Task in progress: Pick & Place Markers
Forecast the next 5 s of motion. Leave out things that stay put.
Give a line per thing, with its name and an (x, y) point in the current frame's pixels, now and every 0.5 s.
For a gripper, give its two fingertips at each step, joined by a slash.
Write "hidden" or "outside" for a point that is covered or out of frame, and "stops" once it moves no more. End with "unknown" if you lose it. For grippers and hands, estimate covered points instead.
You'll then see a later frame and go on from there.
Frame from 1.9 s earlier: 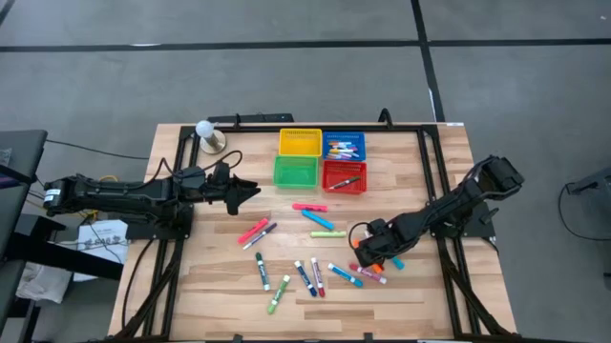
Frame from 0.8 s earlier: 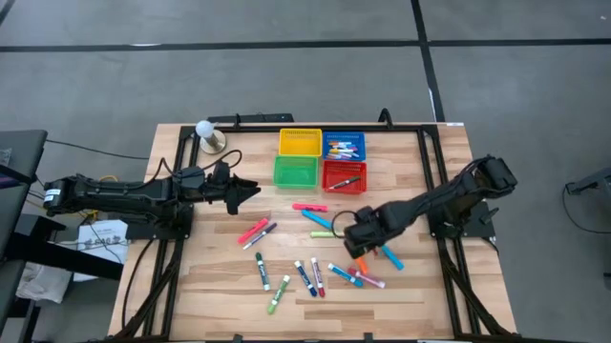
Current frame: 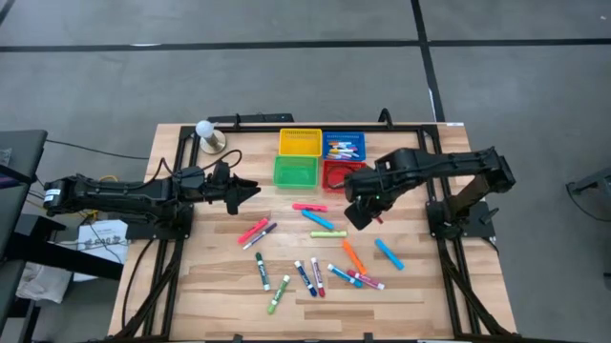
red-capped thin marker: (372, 212) (364, 198) (356, 186) (349, 175) (342, 164) (338, 168) (338, 175) stops
robot's right gripper: (369, 212)/(372, 210) (367, 205)/(369, 203) (352, 176)/(354, 174) (350, 170)/(350, 168) (347, 164)/(347, 162) (350, 174)/(349, 172) (350, 178)/(350, 176) (349, 182)/(349, 180) (348, 181)/(348, 178) (348, 181)/(348, 175) (345, 173)/(345, 166)

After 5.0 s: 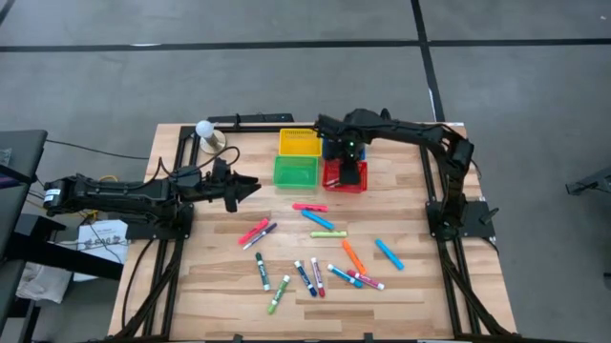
robot's left gripper: (260, 180)/(261, 186) (261, 197)/(260, 205) (265, 189)/(264, 199) (288, 210)/(289, 220) (274, 238)/(276, 248) (270, 242)/(275, 251) (269, 236)/(274, 245) (265, 228)/(271, 237) stops
robot's right gripper: (345, 173)/(345, 166) (341, 166)/(342, 159) (362, 165)/(363, 159) (383, 168)/(383, 162) (396, 173)/(395, 167) (386, 186)/(386, 180) (381, 192)/(381, 186) stops

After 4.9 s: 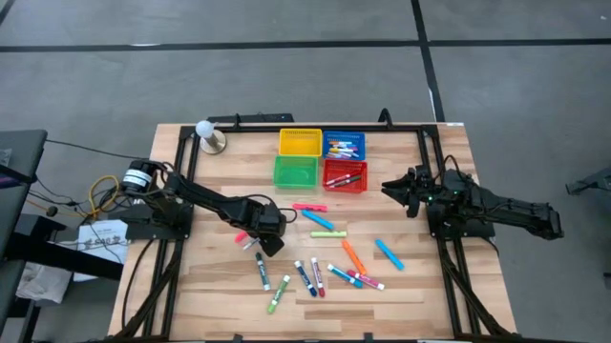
purple-capped thin marker: (260, 236) (262, 239) (262, 238) (277, 221) (292, 205) (308, 194) (318, 191) stops
robot's left gripper: (263, 232)/(269, 239) (266, 235)/(268, 238) (267, 233)/(269, 235) (276, 215)/(277, 216) (297, 198)/(298, 200) (313, 187)/(313, 189) (323, 182)/(323, 184) stops
robot's right gripper: (381, 190)/(381, 185) (381, 190)/(381, 185) (381, 190)/(381, 185) (381, 190)/(381, 185) (381, 189)/(381, 184) (386, 173)/(386, 169) (376, 188)/(374, 184) (348, 191)/(348, 183) (319, 196)/(320, 188) (310, 197)/(310, 188) (310, 193)/(310, 190)

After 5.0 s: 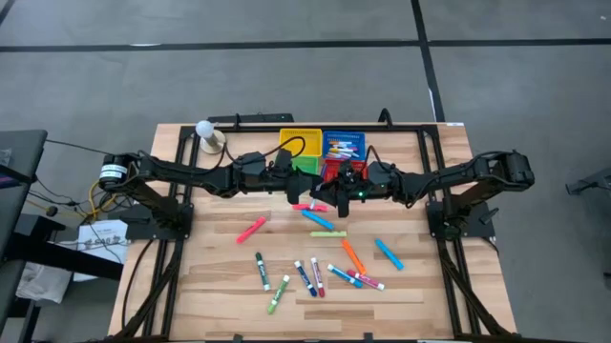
purple-capped thin marker: (319, 188) (320, 189) (322, 191) (324, 192) (346, 178) (360, 163) (351, 157) (343, 167) (343, 174) stops
robot's left gripper: (323, 178)/(324, 180) (323, 178)/(324, 181) (318, 175)/(319, 181) (291, 168)/(293, 173) (280, 175)/(283, 180) (271, 189)/(275, 194) (275, 184)/(278, 190) stops
robot's right gripper: (310, 193)/(310, 190) (310, 191)/(310, 189) (310, 191)/(310, 190) (316, 200)/(316, 199) (344, 191)/(345, 190) (361, 171)/(362, 169) (355, 169)/(356, 166) (353, 174)/(354, 172) (347, 177)/(348, 175) stops

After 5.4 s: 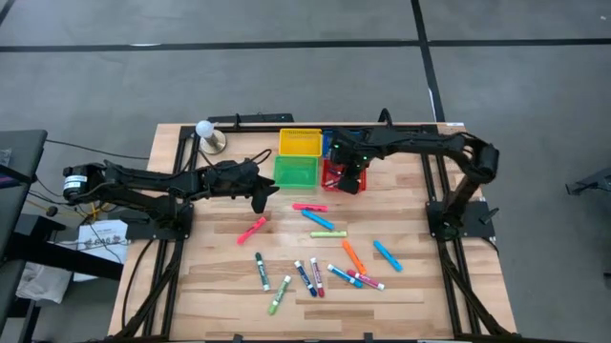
pink dry-erase marker: (366, 279) (366, 279) (366, 279) (366, 279) hidden hidden (366, 279) (365, 278) (365, 274) (365, 271) (341, 251)
orange highlighter: (353, 256) (353, 256) (354, 256) (355, 256) (355, 256) (354, 256) (354, 256) (358, 254) (367, 248) (375, 242) (380, 239)
robot's left gripper: (276, 183)/(280, 188) (278, 189)/(280, 195) (279, 196)/(281, 203) (279, 196)/(281, 203) (279, 196)/(281, 203) (279, 196)/(281, 203) (279, 196)/(281, 203) (279, 196)/(281, 203) (280, 196)/(282, 203) (280, 195)/(282, 202) (284, 193)/(286, 199)
robot's right gripper: (344, 175)/(345, 173) (350, 189)/(350, 188) (358, 233)/(359, 231) (368, 261)/(368, 260) (375, 285)/(378, 277) (372, 290)/(375, 276) (372, 287)/(375, 274) (373, 284)/(376, 275) (377, 281)/(378, 277) (373, 279)/(375, 275) (348, 264)/(349, 261)

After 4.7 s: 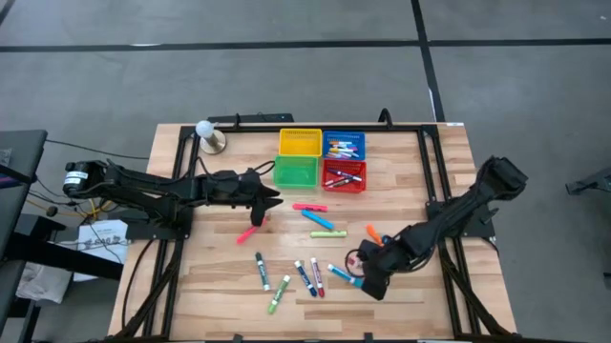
pink dry-erase marker: (365, 270) (325, 238) (304, 207) (294, 195) (284, 192) (282, 193) (281, 193) (280, 193) (282, 188) (283, 182) (284, 179)
blue highlighter: (396, 251) (397, 247) (402, 243) (408, 239) (409, 238) (405, 241) (402, 243) (399, 246) (402, 244) (404, 242) (406, 241)
robot's left gripper: (281, 194)/(283, 201) (286, 200)/(286, 207) (287, 200)/(284, 206) (287, 186)/(284, 197) (287, 185)/(284, 196) (286, 183)/(285, 190) (286, 185)/(285, 188) (286, 186)/(285, 188) (286, 180)/(286, 182) (287, 179)/(286, 182) (291, 165)/(292, 168)
robot's right gripper: (369, 276)/(370, 272) (329, 251)/(331, 248) (304, 217)/(305, 214) (293, 205)/(294, 203) (282, 202)/(282, 200) (278, 201)/(278, 199) (278, 201)/(279, 199) (280, 217)/(281, 209) (285, 227)/(285, 218) (292, 227)/(294, 217) (303, 216)/(304, 204)

